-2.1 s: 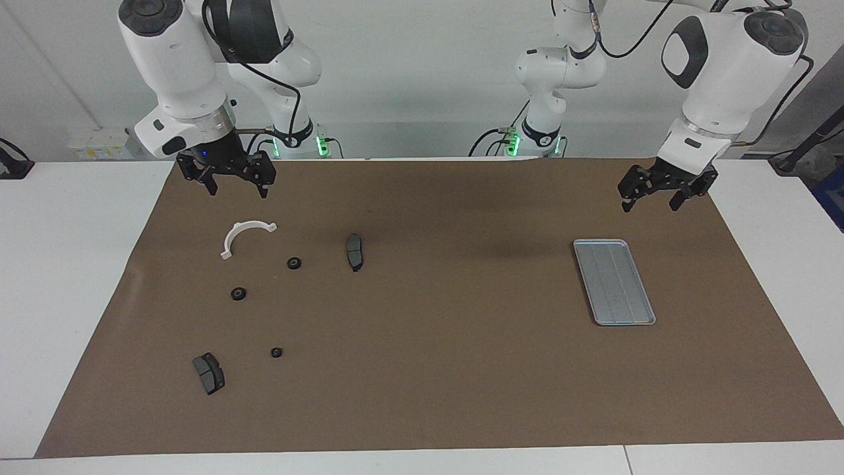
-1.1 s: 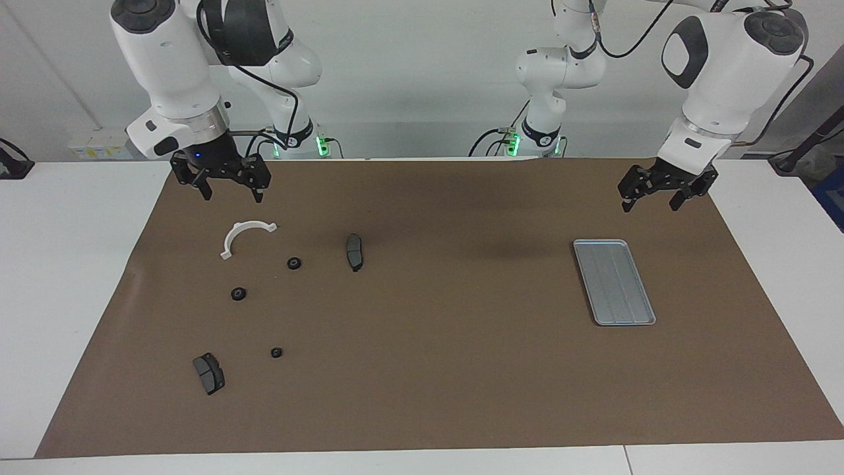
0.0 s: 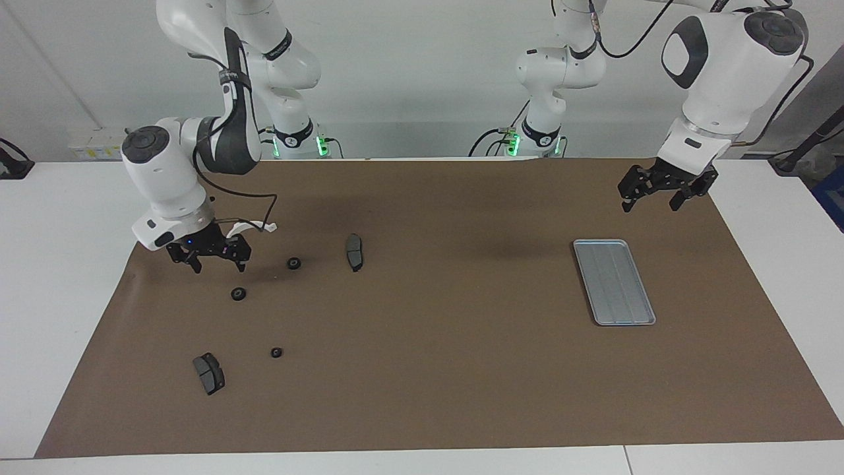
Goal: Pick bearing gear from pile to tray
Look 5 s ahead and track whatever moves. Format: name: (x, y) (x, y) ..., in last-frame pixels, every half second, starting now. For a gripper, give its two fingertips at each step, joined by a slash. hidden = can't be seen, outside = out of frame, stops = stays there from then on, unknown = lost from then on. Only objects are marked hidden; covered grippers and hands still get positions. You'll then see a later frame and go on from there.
black bearing gear: (239, 293) (239, 293) (239, 293) (243, 294) (253, 295) (306, 289) (387, 279) (439, 276) (452, 272) stops
robot's left gripper: (629, 208)/(673, 206) (629, 208)/(673, 206) (629, 208)/(673, 206) (629, 208)/(673, 206) (629, 208)/(673, 206) (629, 208)/(673, 206) (629, 208)/(673, 206) (629, 208)/(673, 206) (628, 208)/(672, 206) (618, 217)/(663, 216) (550, 233)/(591, 230)
robot's right gripper: (200, 270)/(241, 269) (210, 296)/(249, 295) (218, 298)/(254, 296) (231, 297)/(247, 296) (237, 299)/(251, 298) (308, 293)/(323, 293) (380, 283)/(394, 283) (432, 279)/(446, 280) (446, 274)/(460, 275) (439, 276)/(461, 276) (401, 286)/(439, 289)

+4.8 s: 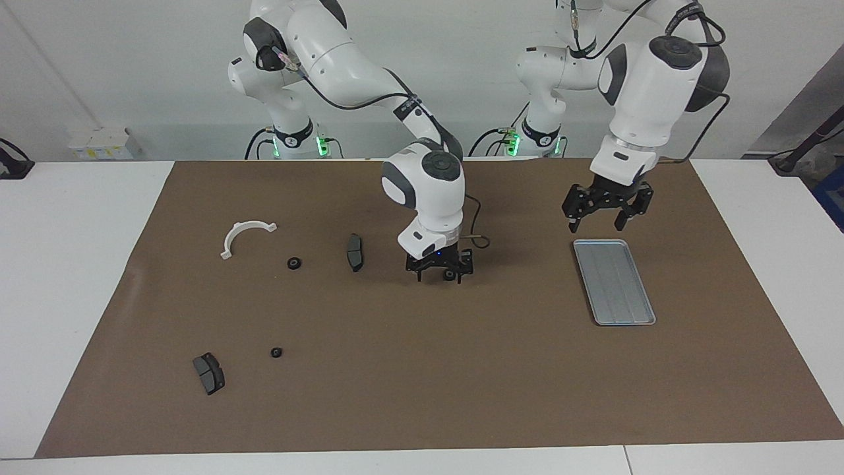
black bearing gear: (448, 274) (448, 274) (448, 274) (448, 274) (448, 274) (448, 274) (448, 274) (450, 274) (465, 281) (504, 292) (594, 300)
black bearing gear: (294, 263) (294, 263) (294, 263) (294, 263) (294, 263) (294, 263) (293, 266) (291, 277) (315, 285) (362, 287) (421, 283)
robot's left gripper: (576, 230)/(619, 227) (515, 244)/(555, 241) (464, 275)/(502, 273) (440, 285)/(476, 285) (436, 280)/(470, 280) (437, 278)/(462, 278) (440, 278)/(460, 278) (443, 278)/(457, 278) (444, 278)/(457, 279) (499, 301)/(512, 299) (597, 302)/(611, 301)
robot's right gripper: (422, 280)/(457, 282) (363, 284)/(402, 286) (293, 273)/(331, 272) (269, 275)/(306, 274) (276, 269)/(310, 267) (278, 265)/(310, 263) (288, 267)/(300, 267) (282, 280)/(296, 279) (300, 288)/(314, 288) (355, 288)/(369, 289) (420, 287)/(434, 288)

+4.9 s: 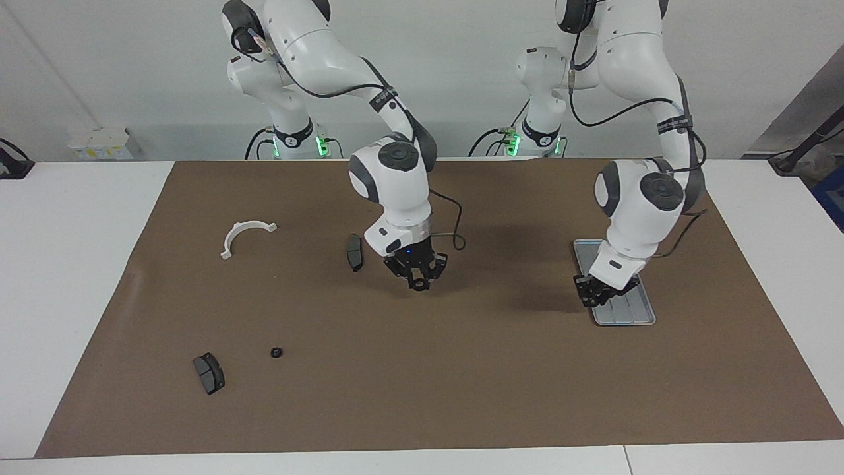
black bearing gear: (592, 301) (610, 294) (625, 289) stops
black bearing gear: (419, 284) (435, 282) (448, 280) (448, 280) (448, 280) (448, 280) (448, 280) (448, 280) (450, 281) (503, 297) (584, 299)
small black bearing gear: (276, 352) (276, 352) (276, 352) (276, 352) (276, 352) (276, 352) (276, 352) (279, 353) (292, 343) (358, 316) (425, 290)
robot's left gripper: (587, 304)/(601, 303) (621, 289)/(635, 290) (612, 291)/(642, 293) (509, 296)/(537, 294) (443, 284)/(466, 285) (441, 286)/(462, 287) (434, 281)/(452, 283) (438, 282)/(451, 283) (439, 282)/(451, 283) (485, 300)/(499, 299) (588, 304)/(602, 303)
robot's right gripper: (413, 287)/(427, 288) (443, 280)/(457, 281) (420, 284)/(454, 287) (339, 319)/(379, 322) (278, 344)/(320, 345) (261, 355)/(296, 357) (266, 353)/(294, 355) (275, 355)/(285, 355) (279, 346)/(290, 346) (349, 321)/(359, 322) (427, 289)/(437, 290)

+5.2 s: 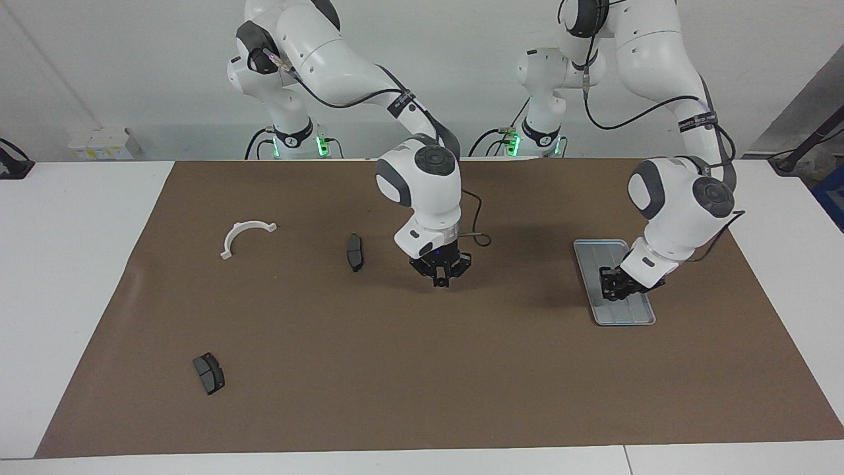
black bearing gear: (611, 294) (594, 273) (593, 272) (593, 272) (593, 272) (593, 272) (593, 272) (593, 272) (593, 272) (593, 272) hidden
small black bearing gear: (442, 282) (442, 284) (442, 284) (442, 284) (442, 284) (442, 284) (440, 284) (437, 284) (440, 286) (471, 302) (568, 315)
robot's left gripper: (608, 295)/(622, 296) (593, 270)/(612, 274) (581, 283)/(614, 285) (471, 289)/(500, 290) (436, 286)/(459, 289) (427, 283)/(447, 286) (428, 282)/(445, 285) (430, 281)/(440, 283) (431, 282)/(439, 283) (468, 299)/(477, 300) (572, 312)/(582, 312)
robot's right gripper: (438, 285)/(447, 285) (434, 287)/(451, 287) (375, 301)/(415, 303) (279, 279)/(324, 282) (222, 215)/(269, 217) (206, 189)/(255, 192) (205, 189)/(255, 191) (203, 183)/(252, 186) (197, 176)/(246, 180) stops

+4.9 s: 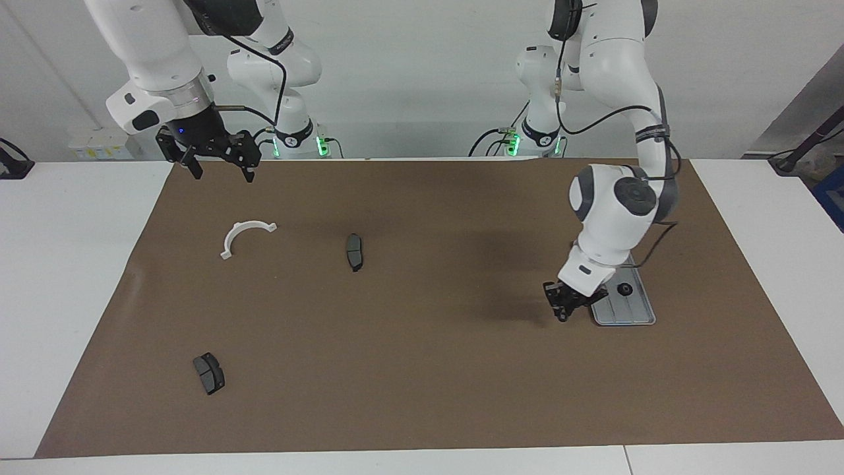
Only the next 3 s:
small black bearing gear: (562, 318) (612, 293) (615, 264) (615, 257) stops
robot's left gripper: (560, 313)/(569, 313) (620, 286)/(629, 288) (612, 259)/(621, 264) (606, 249)/(634, 264) (629, 248)/(668, 254) (627, 232)/(670, 235) (628, 215)/(672, 219)

